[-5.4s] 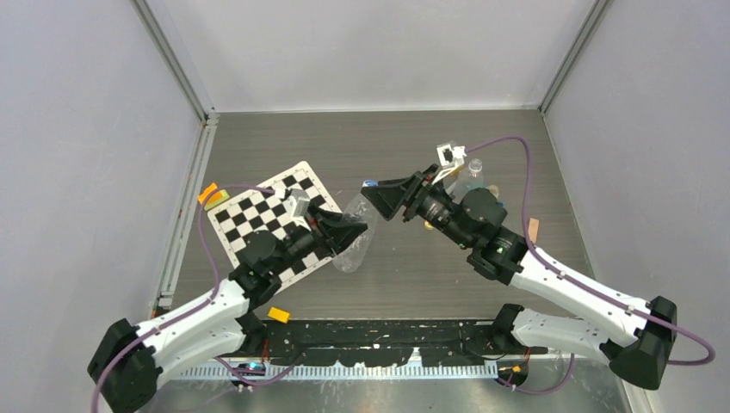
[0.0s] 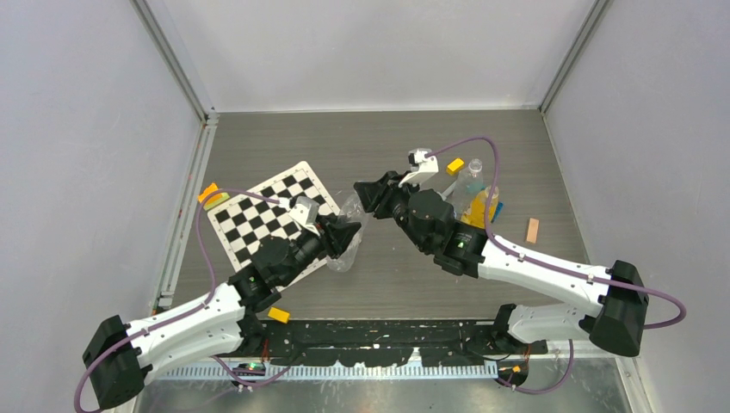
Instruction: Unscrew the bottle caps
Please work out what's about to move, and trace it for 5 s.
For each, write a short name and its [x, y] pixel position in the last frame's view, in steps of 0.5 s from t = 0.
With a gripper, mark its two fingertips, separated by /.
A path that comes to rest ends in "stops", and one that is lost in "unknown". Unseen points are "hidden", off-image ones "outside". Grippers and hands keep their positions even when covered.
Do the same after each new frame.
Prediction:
clear plastic bottle with blue and white cap: [348, 229] [349, 230] [350, 231] [352, 232] [353, 233] [354, 234] [356, 234] [357, 235] stops
robot's left gripper: [351, 217]/[359, 222] [351, 218]/[360, 223] [360, 211]/[366, 217] [367, 212]/[369, 218] [370, 229]/[367, 239] [368, 225]/[371, 232] [365, 226]/[371, 233] [365, 223]/[371, 230] [368, 222]/[372, 229] [378, 229]/[377, 238] [377, 250]/[373, 260]
robot's right gripper: [358, 184]/[368, 184] [363, 186]/[371, 185] [366, 182]/[372, 179] [359, 185]/[363, 179] [368, 203]/[368, 198] [369, 206]/[380, 193] [358, 201]/[375, 193] [364, 193]/[374, 190] [370, 193]/[377, 190] [368, 207]/[368, 196] [373, 242]/[366, 229]

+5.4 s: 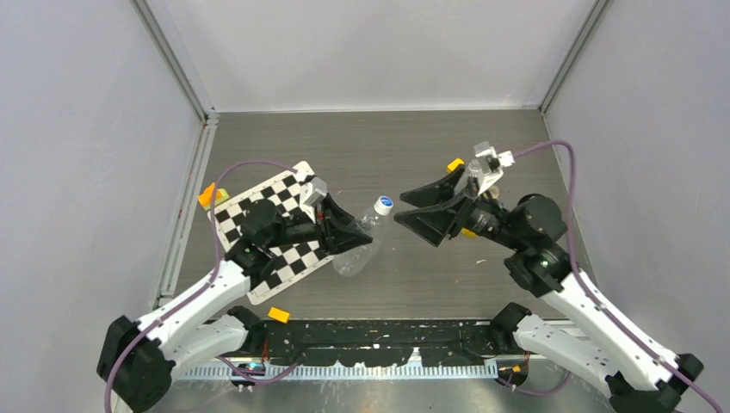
clear plastic bottle with blue and white cap: [362, 238] [360, 240] [358, 242] [356, 243] [355, 245] [353, 247] [351, 248] [350, 250] [348, 251] stops
robot's left gripper: [370, 227]/[372, 236] [353, 249]/[357, 260] [349, 247]/[352, 258] [348, 247]/[350, 259] [347, 259]/[349, 270] [346, 266]/[347, 277] [348, 276]/[349, 288] [350, 285]/[349, 296] [352, 256]/[354, 267] stops
robot's right gripper: [395, 212]/[401, 193] [390, 234]/[406, 232] [380, 243]/[388, 243] [378, 245]/[382, 245] [378, 266]/[381, 259] [377, 273]/[379, 262] [380, 280]/[379, 268] [383, 281]/[381, 274] [383, 278]/[393, 244] [381, 249]/[397, 235] [374, 258]/[383, 251]

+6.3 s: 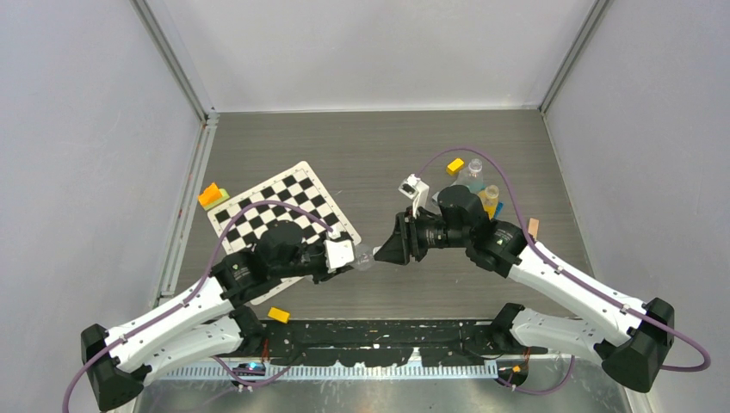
clear plastic bottle with blue and white cap: [340, 259] [340, 259] [341, 266] [343, 275] [347, 287] [346, 289] [341, 284] [341, 266] [342, 255] [340, 242] [341, 244]
robot's left gripper: [352, 254]/[354, 265] [352, 254]/[354, 265] [352, 257]/[354, 269] [358, 272]/[358, 283] [363, 285]/[361, 297] [357, 285]/[355, 295] [359, 279]/[356, 289] [357, 263]/[353, 273] [349, 245]/[351, 256] [344, 234]/[350, 244] [347, 235]/[352, 245]
robot's right gripper: [376, 255]/[383, 250] [380, 258]/[385, 253] [379, 257]/[384, 252] [383, 267]/[386, 258] [386, 279]/[385, 267] [381, 288]/[379, 274] [381, 277]/[380, 267] [395, 295]/[395, 295] [383, 235]/[403, 217] [395, 207]/[414, 202] [367, 226]/[380, 221]

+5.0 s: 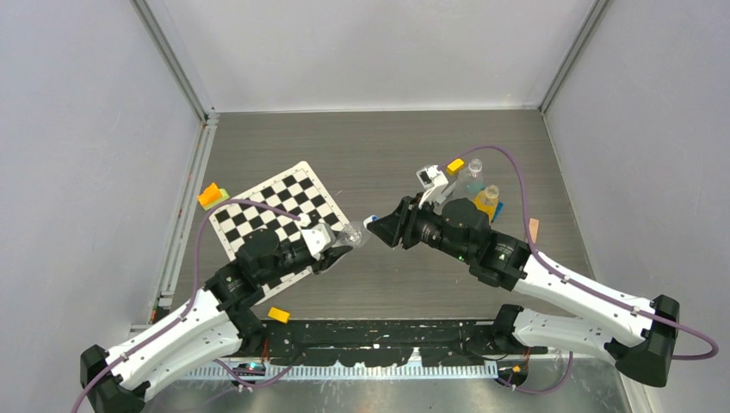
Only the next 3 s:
clear plastic bottle with blue and white cap: [341, 244] [344, 251] [346, 254] [348, 244] [355, 236] [362, 242] [363, 248]
robot's left gripper: [347, 235]/[352, 245] [350, 238]/[355, 249] [357, 253]/[359, 263] [353, 226]/[359, 234] [359, 224]/[364, 233] [368, 230]/[370, 241] [358, 224]/[367, 250]
robot's right gripper: [370, 224]/[378, 221] [372, 228]/[378, 224] [376, 241]/[380, 234] [368, 238]/[386, 221] [362, 233]/[367, 221] [362, 240]/[364, 225] [361, 248]/[363, 234]

